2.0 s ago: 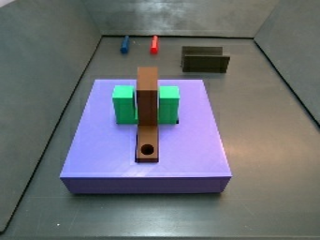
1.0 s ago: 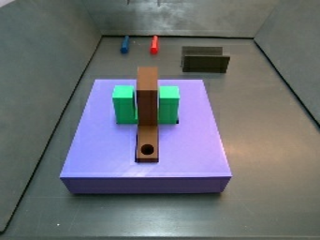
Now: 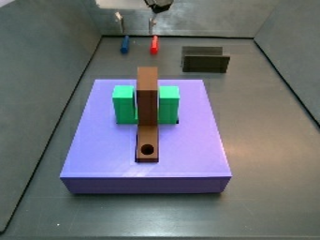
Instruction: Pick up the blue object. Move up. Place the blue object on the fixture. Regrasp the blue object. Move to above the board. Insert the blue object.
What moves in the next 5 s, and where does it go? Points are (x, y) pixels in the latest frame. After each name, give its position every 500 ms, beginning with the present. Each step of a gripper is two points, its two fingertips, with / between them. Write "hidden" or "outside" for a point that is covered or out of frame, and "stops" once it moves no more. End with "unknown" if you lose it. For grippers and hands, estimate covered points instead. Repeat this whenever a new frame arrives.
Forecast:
gripper: (150, 33)/(123, 32) (144, 40)/(118, 39) (138, 41)/(112, 40) (136, 42)/(111, 39) (137, 40)/(112, 38) (138, 41)/(113, 41) (138, 46)/(113, 45) (137, 48)/(112, 47) (136, 49)/(111, 47) stops

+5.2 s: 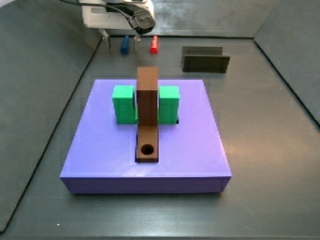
blue hexagonal peg: (125, 45) (122, 46) (122, 46) (121, 46) (123, 41) (128, 28) (139, 24) (154, 22) (172, 28) (189, 22) (203, 29)
gripper: (135, 49)/(110, 48) (127, 50)/(116, 49) (127, 50)/(116, 49) (128, 51)/(116, 50) (126, 44)/(115, 43) (131, 31)/(119, 31) (142, 27)/(129, 26) (160, 23)/(146, 23) (179, 27)/(165, 28) (200, 14)/(185, 15) (214, 33)/(199, 34)

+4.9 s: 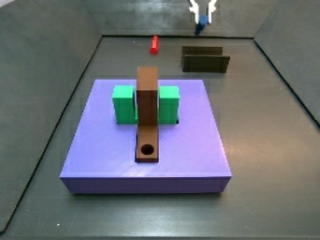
blue hexagonal peg: (202, 24) (208, 44) (207, 47) (206, 51) stops
gripper: (210, 22)/(195, 24) (217, 43)/(202, 44) (215, 47)/(200, 48) (220, 50)/(194, 52) (227, 42)/(193, 43) (237, 42)/(203, 41) (237, 38)/(203, 38) (226, 38)/(195, 44) (227, 45)/(195, 53) (228, 47)/(197, 53) (229, 49)/(197, 50)

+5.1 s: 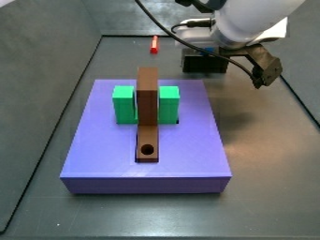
blue hexagonal peg: (206, 51) (207, 51) (208, 51) (208, 50) (209, 48) (211, 30) (215, 4) hidden hidden hidden hidden
gripper: (228, 48)/(196, 50) (224, 51)/(193, 52) (213, 52)/(200, 52) (213, 51)/(199, 51) (214, 48)/(200, 48) (218, 40)/(203, 40) outside outside outside outside outside

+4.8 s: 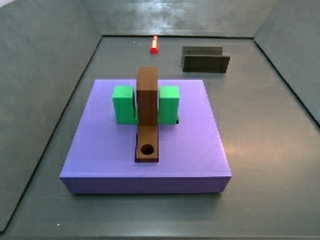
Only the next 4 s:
blue hexagonal peg: hidden hidden (147, 8) (150, 61) (150, 104) (146, 121) (149, 130) (150, 134) (145, 140)
gripper: outside outside outside (169, 44)/(129, 44) (166, 95)/(132, 97) (159, 113)/(128, 115) (162, 123)/(133, 125) (163, 129)/(135, 131) (157, 137)/(130, 138)

